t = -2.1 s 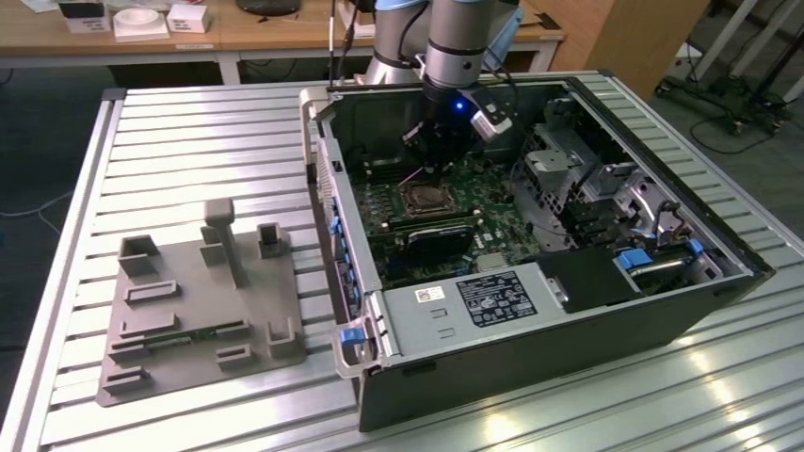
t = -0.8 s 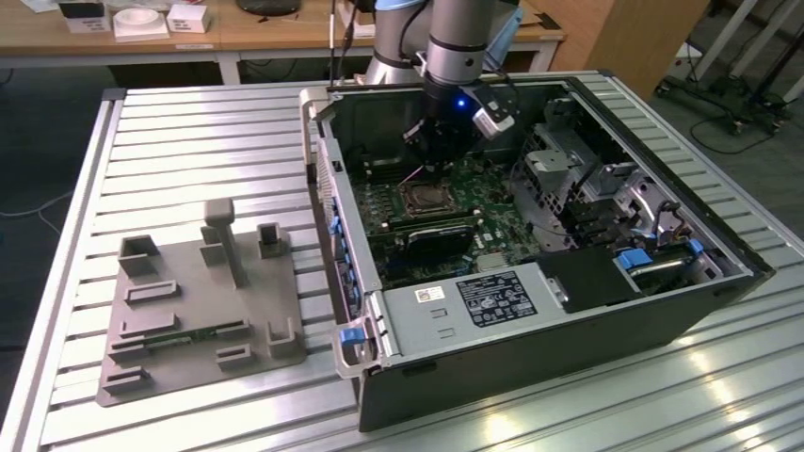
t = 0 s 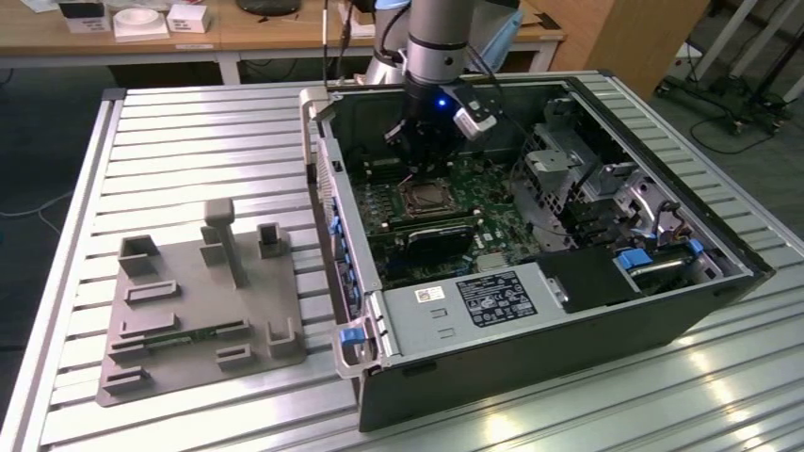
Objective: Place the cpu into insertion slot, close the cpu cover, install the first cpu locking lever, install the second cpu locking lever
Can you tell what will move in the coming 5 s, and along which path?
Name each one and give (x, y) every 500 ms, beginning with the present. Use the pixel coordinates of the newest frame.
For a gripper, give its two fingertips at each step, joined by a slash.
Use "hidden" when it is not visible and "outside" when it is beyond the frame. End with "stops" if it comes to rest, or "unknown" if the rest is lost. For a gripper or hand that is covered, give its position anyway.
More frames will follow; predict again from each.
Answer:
gripper: (419, 185)/(419, 185) (417, 179)/(417, 179) (415, 176)/(415, 176) (411, 172)/(411, 172) stops

